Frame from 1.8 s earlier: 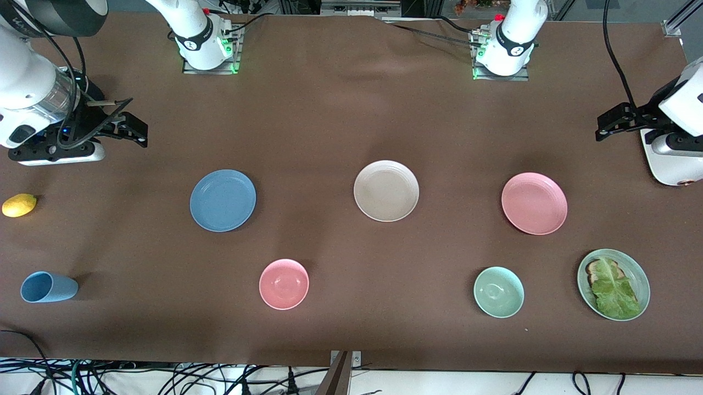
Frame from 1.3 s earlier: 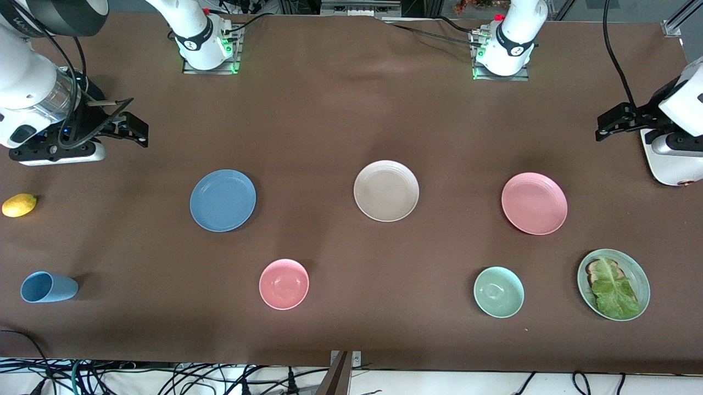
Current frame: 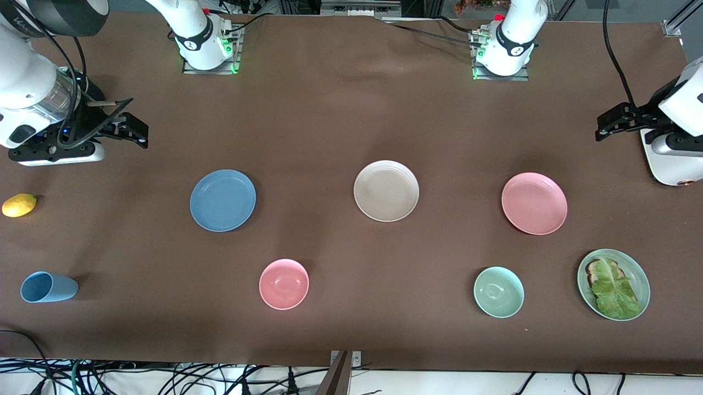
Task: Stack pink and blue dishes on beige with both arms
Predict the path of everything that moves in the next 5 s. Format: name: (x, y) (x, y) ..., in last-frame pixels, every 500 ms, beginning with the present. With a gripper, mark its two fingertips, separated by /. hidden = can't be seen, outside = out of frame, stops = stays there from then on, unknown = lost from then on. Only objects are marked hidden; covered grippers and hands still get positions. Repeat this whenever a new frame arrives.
robot's left gripper: (598, 136)/(645, 139) (598, 136)/(644, 139) (598, 136)/(645, 139) (600, 136)/(646, 139) (600, 136)/(646, 139) (600, 137)/(646, 139) (598, 139)/(643, 141) (583, 154)/(625, 157) (572, 165)/(611, 167) (572, 180)/(607, 180) (579, 194)/(614, 192)
robot's right gripper: (99, 148)/(143, 145) (101, 151)/(145, 148) (102, 151)/(146, 148) (102, 153)/(146, 149) (103, 153)/(146, 150) (102, 155)/(145, 152) (99, 158)/(142, 155) (100, 156)/(143, 153) (102, 152)/(145, 149) (107, 152)/(149, 148) (118, 170)/(156, 165)

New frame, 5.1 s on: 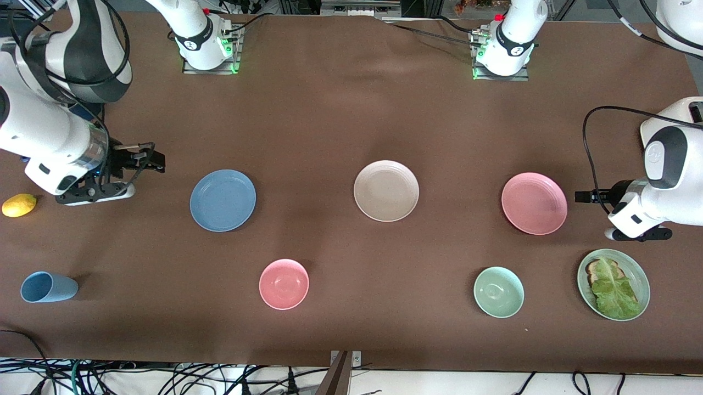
pink plate: (534, 203) (534, 203) (534, 203) (534, 203) (531, 201) (524, 200) (485, 201) (429, 204) (402, 202) (393, 196) (386, 191)
robot's left gripper: (578, 196)/(612, 194) (560, 200)/(591, 199) (552, 196)/(581, 196) (552, 195)/(571, 196) (561, 198)/(563, 198) (561, 196)/(562, 196) (520, 195)/(521, 195) (458, 192)/(459, 192) (426, 192)/(428, 192) (413, 184)/(414, 184) (408, 188)/(425, 186)
robot's right gripper: (122, 176)/(160, 171) (148, 195)/(182, 190) (168, 198)/(199, 194) (178, 205)/(207, 201) (181, 210)/(206, 207) (180, 211)/(200, 209) (179, 205)/(196, 203) (181, 204)/(197, 202) (186, 204)/(197, 202) stops

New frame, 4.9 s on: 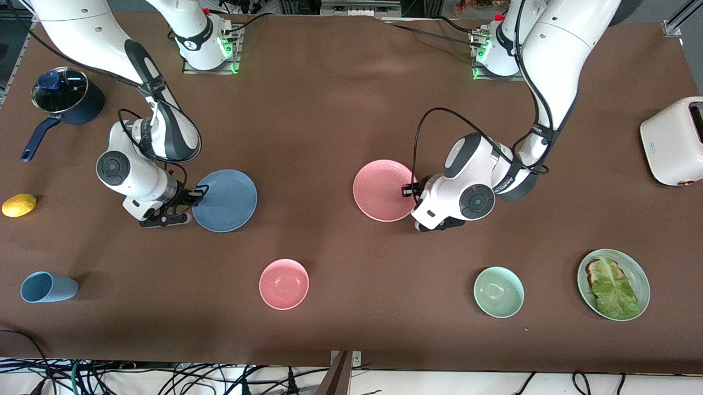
blue plate: (224, 201) (220, 204) (256, 200) (300, 194) (344, 188) (386, 183) (386, 186) stops
robot's left gripper: (407, 187)/(423, 185) (432, 203)/(462, 196) (472, 212)/(502, 202) (502, 214)/(534, 208) (542, 205)/(576, 204) (578, 193)/(616, 193) (590, 158)/(635, 160) (599, 149)/(644, 151) (601, 153)/(646, 159) (604, 149)/(650, 155) (593, 145)/(638, 153)
robot's right gripper: (191, 204)/(193, 204) (184, 206)/(185, 206) (212, 204)/(213, 204) (296, 176)/(298, 176) (341, 159)/(342, 159) (352, 175)/(353, 175) (352, 179)/(353, 179) (346, 181)/(355, 183) (312, 191)/(341, 198) (240, 199)/(276, 204) (159, 183)/(200, 186)

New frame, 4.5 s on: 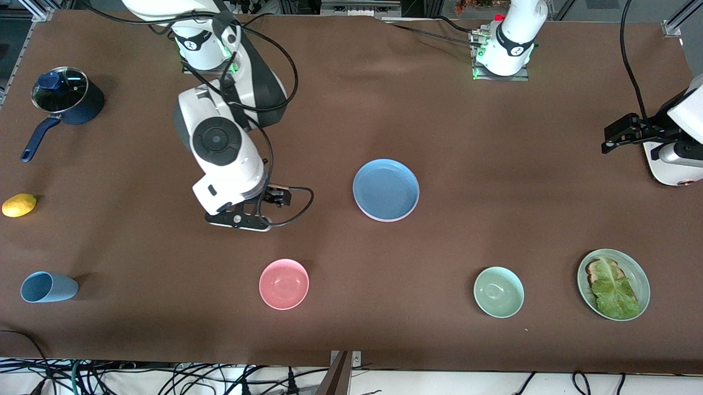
robot's right gripper: (243, 199)/(278, 204) (162, 184)/(203, 188) (116, 158)/(157, 160) (91, 149)/(133, 150) (79, 138)/(122, 139) (91, 141)/(135, 141) stops

